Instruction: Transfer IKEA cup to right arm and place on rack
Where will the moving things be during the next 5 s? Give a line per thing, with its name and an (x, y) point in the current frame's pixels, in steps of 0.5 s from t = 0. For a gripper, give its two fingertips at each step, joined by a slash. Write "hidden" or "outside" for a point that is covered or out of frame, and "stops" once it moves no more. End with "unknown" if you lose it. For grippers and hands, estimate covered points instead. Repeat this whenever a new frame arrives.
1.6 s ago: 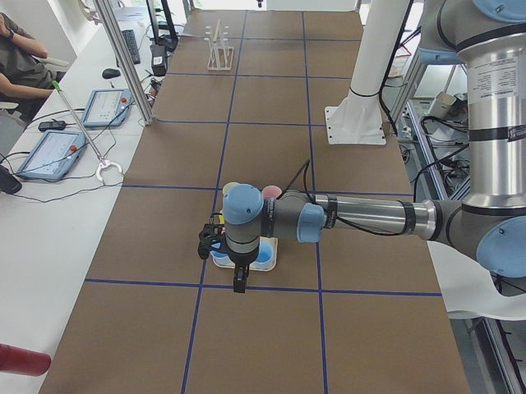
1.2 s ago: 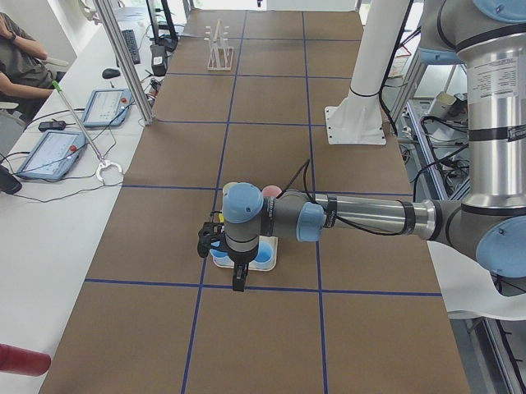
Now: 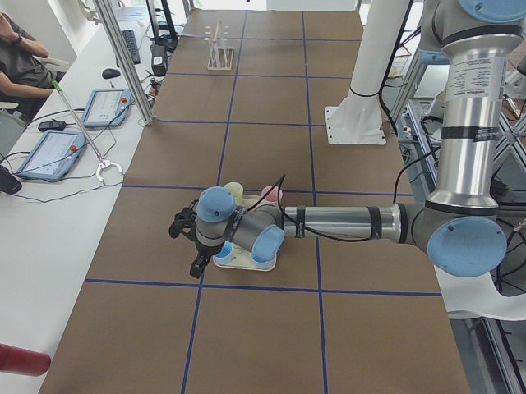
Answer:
light blue cup: (222, 253) hidden hidden hidden hidden hidden hidden (203, 247) (167, 226) (172, 183) (183, 139)
robot's left gripper: (200, 271)/(215, 247) (206, 277)/(217, 252) (214, 267)/(224, 242) (217, 263)/(224, 245) (216, 263)/(221, 252) (218, 261)/(219, 258) (218, 254)/(218, 253) (201, 256)/(201, 255) (163, 228)/(164, 227) (164, 179)/(164, 178) (186, 135)/(186, 134)
robot's right gripper: (248, 3)/outside (248, 6)/(245, 2) (247, 6)/(245, 2) (247, 6)/(244, 2) (247, 6)/(244, 2) (247, 6)/(244, 2) (246, 3)/outside outside outside (220, 10)/(220, 6) (212, 19)/(216, 22)

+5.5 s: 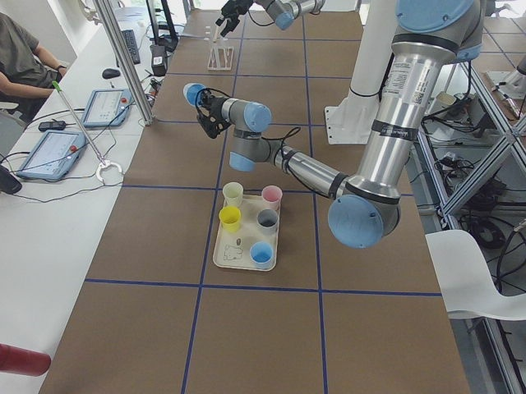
light blue cup: (193, 94) (208, 74) (217, 61) (223, 55) (231, 51) (236, 49) (238, 47) (234, 41) (230, 36) (226, 29) (222, 16)
robot's left gripper: (202, 103)/(201, 103) (216, 81)/(215, 80) (226, 67)/(226, 66) (230, 62)/(229, 62) (240, 58)/(239, 57) (245, 55)/(245, 55) (246, 54)/(246, 54) (248, 53)/(246, 52) (254, 58)/(243, 49) (253, 58)/(244, 45) (250, 76)/(246, 57)
robot's right gripper: (217, 26)/(221, 36) (223, 23)/(226, 38) (229, 27)/(232, 43) (232, 31)/(235, 48) (232, 35)/(235, 51) (234, 37)/(237, 52) (234, 37)/(237, 53) (233, 40)/(236, 53) (229, 36)/(232, 49) (214, 13)/(217, 26) (211, 4)/(214, 11)

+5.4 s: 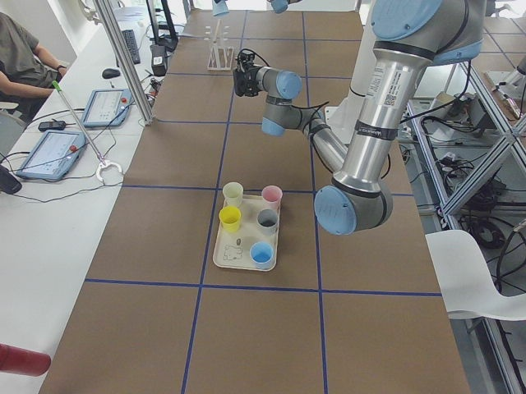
light blue cup: (219, 7) (221, 6) (222, 5) (224, 8) (227, 14) (227, 16) (226, 18) (226, 20) (226, 21) (227, 26) (227, 31)
robot's left gripper: (241, 83)/(238, 60) (234, 114)/(235, 90) (233, 154)/(238, 131) (232, 161)/(238, 139) stops
robot's right gripper: (215, 3)/(217, 5) outside (217, 1)/outside (219, 12)/(219, 5) (223, 16)/(223, 9) (225, 19)/(225, 12) stops

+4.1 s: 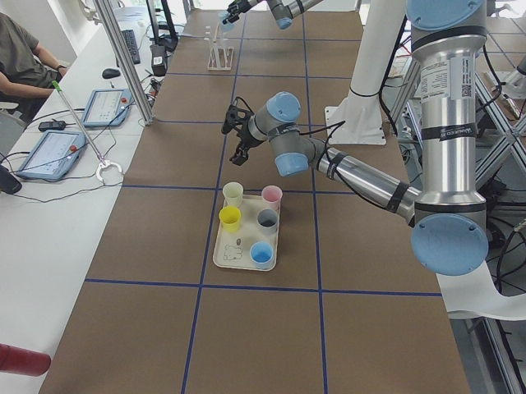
light blue cup: (226, 21) (227, 27) (227, 32) stops
robot's left gripper: (232, 160)/(238, 138) (232, 160)/(239, 138) (232, 164)/(239, 142) (231, 189)/(242, 171) (221, 212)/(234, 194) (216, 225)/(229, 207) (217, 228)/(229, 212) (219, 229)/(230, 214) (224, 232)/(235, 216) (226, 230)/(233, 221) (223, 220)/(223, 220)
robot's right gripper: (223, 23)/(223, 16) (225, 23)/(225, 14) (225, 22)/(224, 13) (226, 13)/(225, 5) (226, 10)/(224, 3) (226, 12)/(224, 6) stops

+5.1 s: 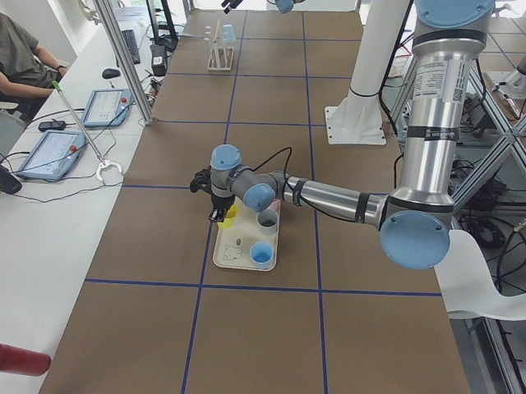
yellow cup: (226, 216) (200, 213) (180, 197) (178, 148) (195, 115) (211, 81) (225, 54) (234, 46) (240, 42) (243, 40) (246, 38)
robot's left gripper: (220, 221)/(220, 220) (190, 226)/(190, 226) (179, 198)/(179, 197) (187, 146)/(187, 146) (209, 96)/(209, 96) (222, 77)/(222, 76) (232, 61)/(232, 60) (241, 52)/(240, 52) (247, 48)/(247, 48) (252, 46)/(251, 46) (253, 45)/(252, 44)
robot's right gripper: (224, 13)/(222, 7) (224, 15)/(222, 9) (224, 19)/(221, 14) (220, 23)/(219, 20) (220, 29)/(221, 33) (226, 28)/(228, 41) (235, 27)/(237, 45) (235, 25)/(238, 44) stops

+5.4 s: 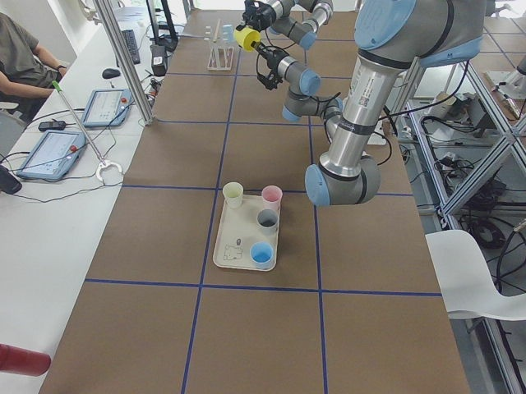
yellow cup: (247, 38) (240, 31) (233, 23) (226, 17) (221, 13) (216, 10) (219, 12) (221, 14) (225, 22) stops
robot's left gripper: (253, 44)/(253, 44) (254, 46)/(252, 42) (259, 52)/(250, 38) (260, 57)/(253, 40) (262, 73)/(258, 52) (252, 103)/(250, 79) (243, 132)/(242, 107) (238, 154)/(240, 129) (238, 158)/(240, 133) stops
robot's right gripper: (237, 29)/(240, 47) (236, 31)/(238, 46) (231, 25)/(233, 40) (211, 0)/(213, 15) (210, 4)/(211, 11) (210, 5)/(212, 3) (213, 8)/(216, 3) (214, 14)/(218, 8) (218, 23)/(221, 17) stops

